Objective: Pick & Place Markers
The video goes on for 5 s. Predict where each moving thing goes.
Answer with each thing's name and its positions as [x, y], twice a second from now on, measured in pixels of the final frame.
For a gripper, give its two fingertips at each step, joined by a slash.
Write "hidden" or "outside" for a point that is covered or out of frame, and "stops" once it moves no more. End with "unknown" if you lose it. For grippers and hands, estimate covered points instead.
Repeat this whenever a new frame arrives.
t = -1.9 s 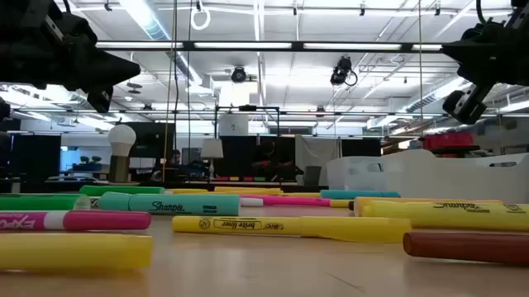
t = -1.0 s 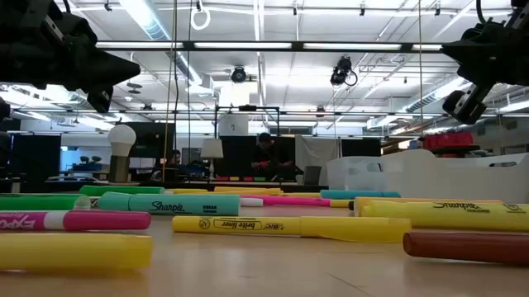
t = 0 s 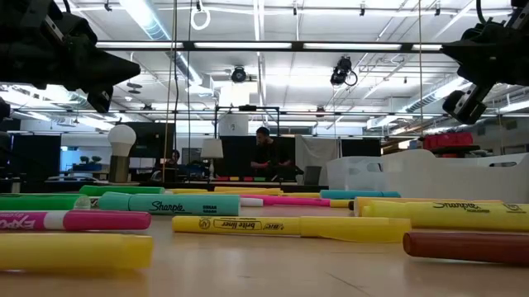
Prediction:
teal highlighter: [360, 196] [360, 196] [360, 196] [360, 196] [360, 196] [360, 196] [360, 196] [360, 196] [359, 158] [417, 101] [454, 125]
robot's left gripper: [140, 73]/[139, 71] [140, 73]/[139, 71] [140, 73]/[139, 71] [140, 73]/[139, 71] [140, 73]/[139, 71] [140, 73]/[139, 71] [142, 74]/[141, 72] [143, 63]/[143, 60] [146, 58]/[145, 55] [145, 52]/[145, 49] [162, 40]/[162, 37]
robot's right gripper: [444, 51]/[444, 51] [444, 51]/[444, 51] [443, 52]/[443, 52] [418, 27]/[418, 28] [381, 11]/[380, 15] [350, 98]/[347, 109] [360, 181]/[354, 180] [345, 199]/[341, 197] [343, 182]/[342, 182] [413, 81]/[412, 84] [440, 137]/[438, 138]

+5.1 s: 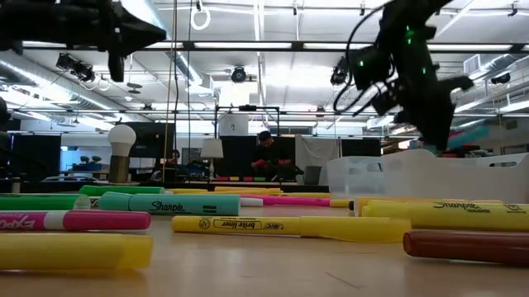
yellow highlighter: [177, 192] [177, 192] [177, 192] [177, 192] [177, 192] [177, 192] [177, 192] [177, 192] [174, 191] [193, 168] [259, 78]
robot's left gripper: [169, 37]/[169, 34] [201, 37]/[201, 35] [211, 45]/[212, 43] [215, 65]/[216, 64] [184, 123]/[186, 122] [174, 171]/[172, 170] [156, 186]/[154, 186] [169, 181]/[165, 182] [151, 199]/[148, 199] [184, 170]/[183, 170] [262, 68]/[262, 67]
robot's right gripper: [441, 154]/[438, 154] [416, 188]/[412, 187] [434, 180]/[427, 179] [398, 103]/[399, 111] [357, 48]/[359, 59] [359, 44]/[359, 55] [349, 38]/[351, 50] [334, 32]/[337, 43] [333, 33]/[337, 43] [333, 41]/[337, 51] [313, 54]/[319, 74]

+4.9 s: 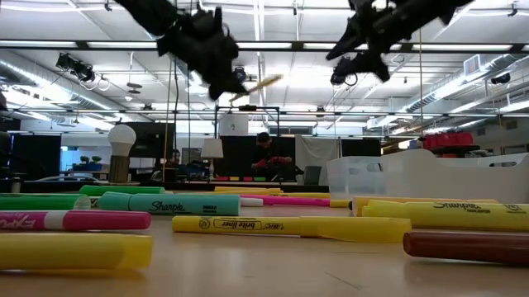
yellow highlighter: [255, 88] [275, 37] [287, 5] [295, 4] [315, 8] [371, 76] hidden hidden hidden hidden hidden
robot's left gripper: [249, 90]/[250, 88] [286, 14]/[286, 12] [289, 1]/outside outside [290, 7]/outside [284, 33]/[286, 19] [288, 27]/[290, 13] [290, 24]/[292, 10] [290, 25]/[292, 11] [283, 42]/[286, 29] [205, 90]/[207, 81]
robot's right gripper: [324, 61]/[332, 77] outside/[309, 17] outside/[303, 3] outside outside [371, 79]/[372, 80] [405, 156]/[407, 156] [403, 181]/[407, 181] [397, 161]/[409, 161] [365, 93]/[373, 98] [355, 76]/[357, 82]

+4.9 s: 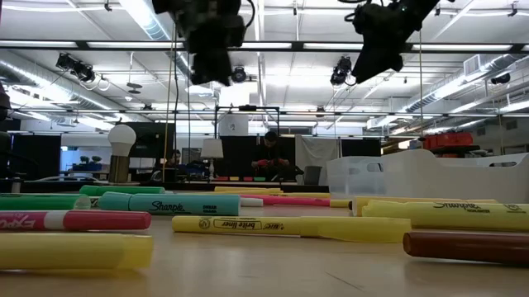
robot's left gripper: [226, 85]/[228, 75] [153, 98]/[151, 90] [75, 129]/[70, 120] [57, 122]/[41, 117] [73, 121]/[46, 114] [75, 185]/[58, 190] [63, 215]/[54, 217] [52, 170]/[48, 169] [214, 45]/[216, 41] outside [257, 6]/[258, 2]
robot's right gripper: [354, 76]/[358, 82] [368, 99]/[370, 104] [342, 49]/[346, 63] outside/[334, 14] outside/[332, 9] outside/[332, 6] outside/[332, 5] outside/[332, 7] outside/[325, 23] outside outside

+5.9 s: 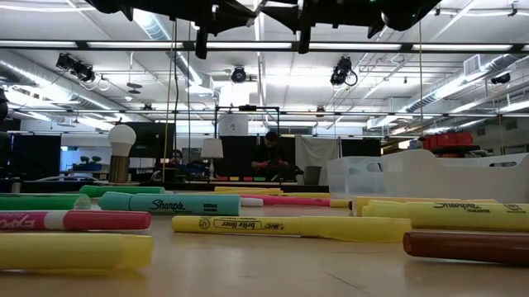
gray marker: [258, 11] [259, 18] [260, 20] [260, 19] [260, 18] [312, 66] hidden hidden hidden hidden hidden
robot's left gripper: [254, 20]/[255, 17] [255, 24]/[256, 21] [255, 30]/[256, 27] [256, 28]/[256, 25] [256, 27]/[257, 22] [247, 52]/[254, 38] [242, 60]/[250, 46] [240, 64]/[248, 51] [246, 59]/[251, 44] [245, 61]/[248, 46] [214, 99]/[216, 85]
robot's right gripper: outside/[262, 9] [257, 3]/[258, 18] [265, 18]/[265, 39] [264, 1]/[264, 22] [264, 3]/[264, 8] [314, 59]/[314, 60] [346, 149]/[348, 150] [343, 172]/[346, 173] [336, 152]/[345, 158] [342, 75]/[348, 81] [349, 83]/[353, 88]

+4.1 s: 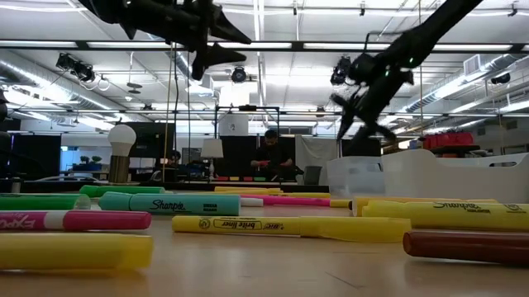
green highlighter: [122, 191] [122, 191] [122, 191] [122, 191] [112, 191] [134, 173] [192, 100] [258, 1] [260, 2] [281, 2] hidden
robot's left gripper: [247, 57]/[251, 42] [243, 65]/[246, 49] [189, 112]/[189, 99] [118, 159]/[109, 150] [114, 189]/[102, 189] [113, 196]/[110, 195] [242, 55]/[244, 50] outside outside [265, 22]/[269, 5] [261, 36]/[267, 17]
robot's right gripper: [336, 137]/[345, 143] [345, 67]/[350, 73] [353, 94]/[357, 99] [342, 93]/[348, 106] [342, 86]/[347, 101] [346, 43]/[348, 62] [333, 34]/[334, 56] outside/[284, 3] outside outside [399, 112]/[398, 113]

